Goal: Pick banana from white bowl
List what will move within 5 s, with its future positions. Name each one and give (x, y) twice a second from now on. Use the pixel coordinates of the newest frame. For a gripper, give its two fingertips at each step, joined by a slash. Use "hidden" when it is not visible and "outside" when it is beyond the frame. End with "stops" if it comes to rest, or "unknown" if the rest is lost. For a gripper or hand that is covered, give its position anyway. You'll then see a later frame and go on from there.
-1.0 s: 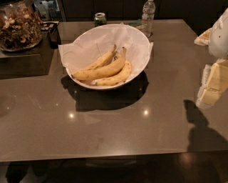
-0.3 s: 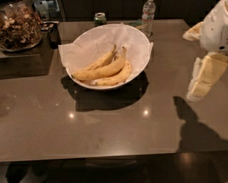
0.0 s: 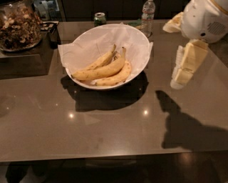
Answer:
white robot gripper with yellow fingers: (175, 87)/(164, 29) (165, 79)/(153, 23) (157, 75)/(147, 25) (151, 74)/(143, 32) (145, 73)/(140, 38) (133, 78)/(124, 40) (121, 76)/(109, 39) (123, 77)/(112, 38) (119, 76)/(113, 46) (117, 73)/(109, 44) (114, 72)/(107, 43)

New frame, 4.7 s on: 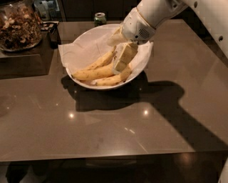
long yellow banana: (102, 71) (102, 71) (102, 71) (102, 71) (102, 71) (102, 71) (102, 71) (100, 70) (101, 69) (104, 66) (105, 60)
white robot gripper with yellow fingers: (115, 72)/(108, 43) (113, 72)/(106, 44) (110, 74)/(104, 44) (108, 75)/(103, 49) (107, 76)/(102, 53) (106, 78)/(102, 56) (106, 78)/(102, 62) (104, 76)/(102, 63) (106, 74)/(105, 63) (110, 72)/(108, 60) (115, 66)/(112, 52)

